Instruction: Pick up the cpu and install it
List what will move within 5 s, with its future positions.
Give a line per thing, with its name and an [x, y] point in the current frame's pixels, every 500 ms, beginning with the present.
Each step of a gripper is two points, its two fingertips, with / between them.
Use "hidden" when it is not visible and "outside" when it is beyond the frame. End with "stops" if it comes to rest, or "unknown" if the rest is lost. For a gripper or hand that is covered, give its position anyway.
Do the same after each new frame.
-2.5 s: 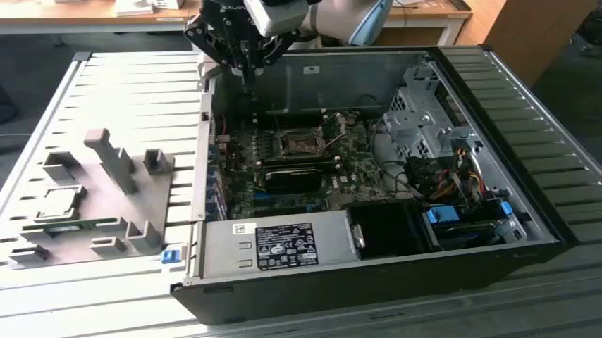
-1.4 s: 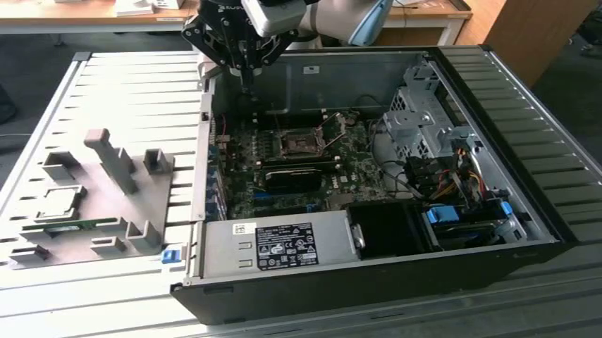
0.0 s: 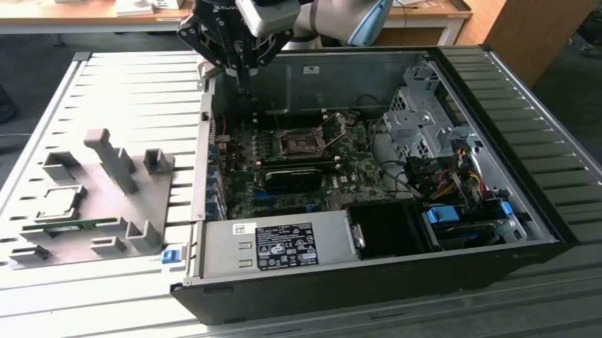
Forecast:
gripper: [248, 99]/[247, 99] [247, 99]/[246, 99] [243, 99]/[243, 99] [241, 99]/[241, 99] [240, 99]/[240, 99] [239, 99]/[238, 99] stops

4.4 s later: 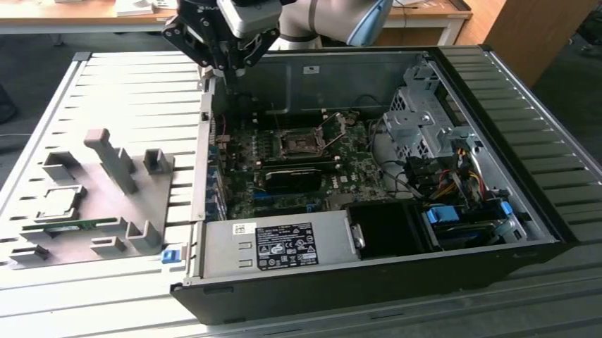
gripper: [236, 100]/[235, 100] [235, 100]/[235, 100] [234, 100]/[234, 100] [234, 100]/[233, 100] [233, 100]/[233, 100] [231, 100]/[230, 100] [227, 100]/[226, 100] stops

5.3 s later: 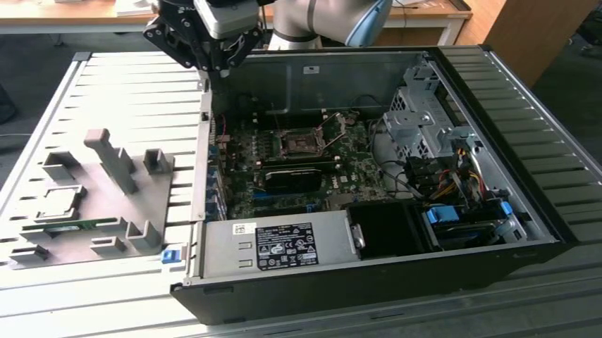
gripper: [222, 101]/[221, 101] [220, 101]/[220, 101] [219, 101]/[219, 101] [218, 101]/[218, 101] [217, 101]/[217, 101] [216, 101]/[216, 101] [215, 101]/[215, 101] [214, 101]/[214, 101] stops

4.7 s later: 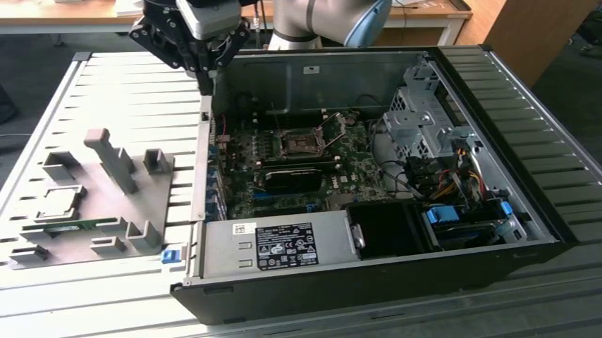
gripper: [211, 102]/[210, 102] [208, 102]/[208, 102] [204, 102]/[204, 102] [200, 103]/[200, 103] [196, 103]/[196, 103] [191, 105]/[190, 105] [186, 107]/[186, 107] [182, 107]/[181, 107] [178, 108]/[177, 108] [173, 109]/[172, 109] [168, 110]/[168, 110]

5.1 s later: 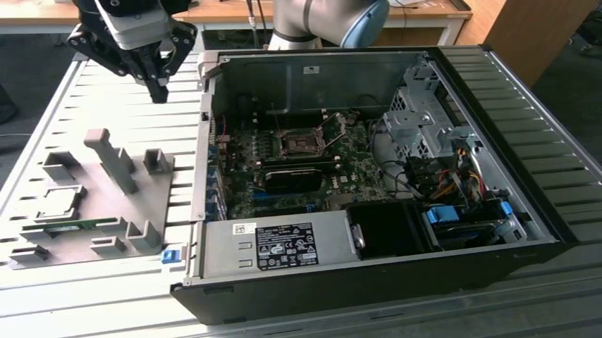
gripper: [167, 111]/[166, 111] [159, 111]/[159, 111] [153, 112]/[152, 112] [147, 112]/[146, 112] [142, 113]/[142, 113] [138, 113]/[138, 113] [134, 114]/[133, 114] [129, 114]/[128, 114] [124, 115]/[124, 115] [118, 116]/[117, 116] [109, 117]/[109, 117]

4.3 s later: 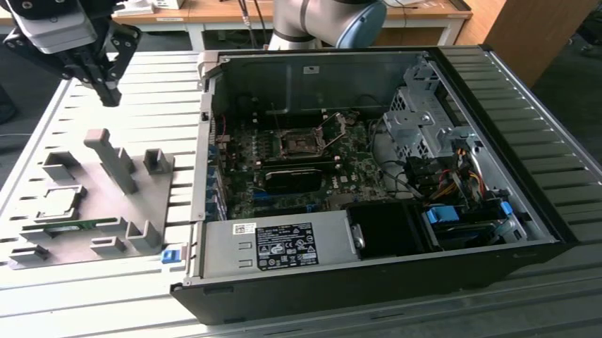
gripper: [121, 115]/[120, 115] [113, 117]/[112, 117] [105, 118]/[104, 118] [95, 120]/[95, 120] [88, 121]/[87, 121] [81, 122]/[80, 122] [76, 123]/[76, 123] [70, 124]/[70, 124] [65, 124]/[65, 124] [60, 125]/[60, 125] [55, 126]/[55, 126]

